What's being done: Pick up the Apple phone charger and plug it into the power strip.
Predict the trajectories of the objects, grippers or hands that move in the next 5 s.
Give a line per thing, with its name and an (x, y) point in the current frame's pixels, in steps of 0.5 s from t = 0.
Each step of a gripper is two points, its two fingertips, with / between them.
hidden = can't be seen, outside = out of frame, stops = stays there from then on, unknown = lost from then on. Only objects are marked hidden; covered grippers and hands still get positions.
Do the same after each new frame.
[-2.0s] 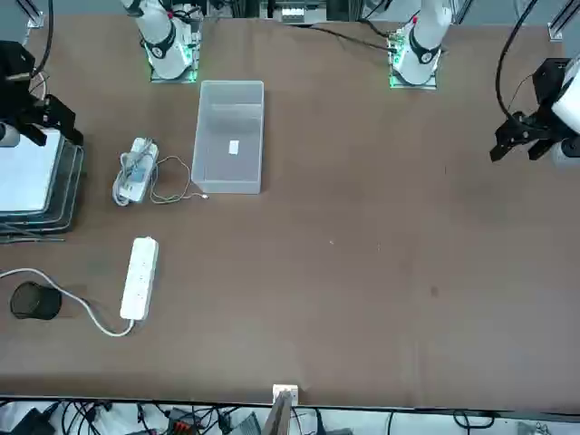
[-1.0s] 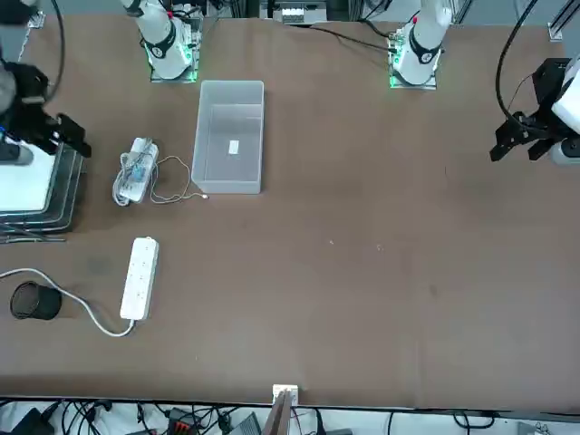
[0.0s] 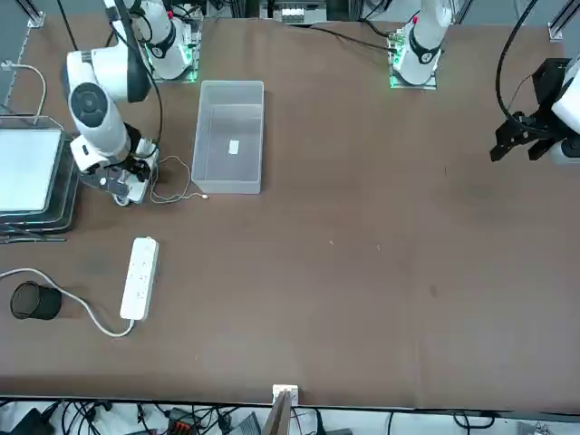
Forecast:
light blue phone charger: hidden hidden hidden hidden hidden hidden hidden hidden (134, 184) (138, 196) (140, 217)
left gripper: (144, 180)/(133, 167) (143, 181)/(135, 167) (142, 181)/(136, 167) (142, 181)/(137, 167) (141, 181)/(137, 168) (140, 180)/(137, 169) (140, 179)/(137, 169) (139, 180)/(137, 171) (139, 185)/(135, 176) (143, 198)/(140, 189) (145, 217)/(143, 208)

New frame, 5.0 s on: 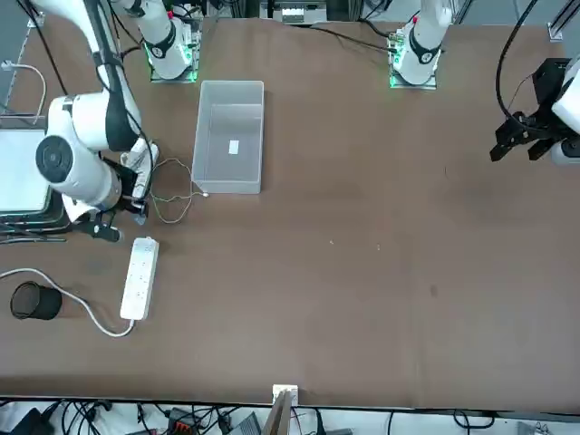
light blue phone charger: (140, 217) (140, 229) (142, 235) (143, 240) stops
left gripper: (145, 217)/(143, 208) (146, 230)/(145, 222) (148, 238)/(147, 229) (150, 244)/(150, 236) stops

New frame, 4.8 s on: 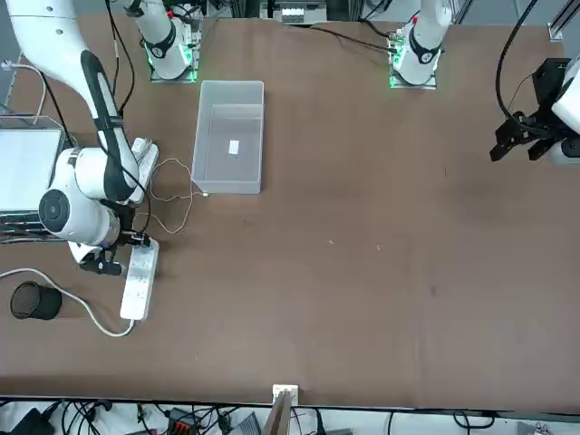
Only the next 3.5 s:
left gripper: (149, 246)/(149, 237) (150, 247)/(150, 238) (150, 247)/(150, 239) (150, 249)/(150, 239) (149, 251)/(149, 240) (141, 251)/(141, 239) (118, 233)/(110, 221) (95, 195)/(70, 190)

